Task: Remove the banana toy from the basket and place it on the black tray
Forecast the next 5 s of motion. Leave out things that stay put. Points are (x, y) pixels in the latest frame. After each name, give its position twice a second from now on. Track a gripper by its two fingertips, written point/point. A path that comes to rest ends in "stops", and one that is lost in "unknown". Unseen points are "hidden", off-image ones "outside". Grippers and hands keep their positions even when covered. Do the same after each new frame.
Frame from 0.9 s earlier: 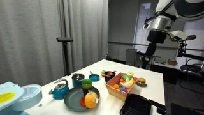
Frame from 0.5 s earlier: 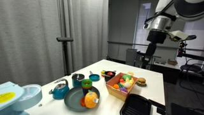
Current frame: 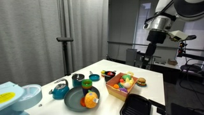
yellow plush banana: (128, 83) (128, 83) (128, 83) (128, 83) (128, 83) (128, 83) (128, 83) (128, 83) (128, 83) (128, 83) (125, 78)
robot gripper: (144, 68)/(145, 66) (139, 65)/(143, 64) (136, 63)/(142, 63) (133, 60)/(142, 61) (127, 57)/(137, 59) (122, 64)/(133, 65) (121, 74)/(133, 75) (122, 80)/(133, 81) (124, 82)/(133, 82) (127, 83)/(131, 83) (123, 76)/(125, 76)

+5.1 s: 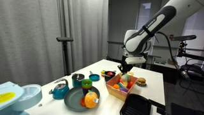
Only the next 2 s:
yellow plush banana: (124, 78) (125, 76) (130, 83) (135, 90) (138, 95)
robot gripper: (123, 75)/(125, 75) (123, 73)/(124, 72) (127, 81)/(128, 79) (132, 89)/(132, 87) (136, 95)/(135, 93)

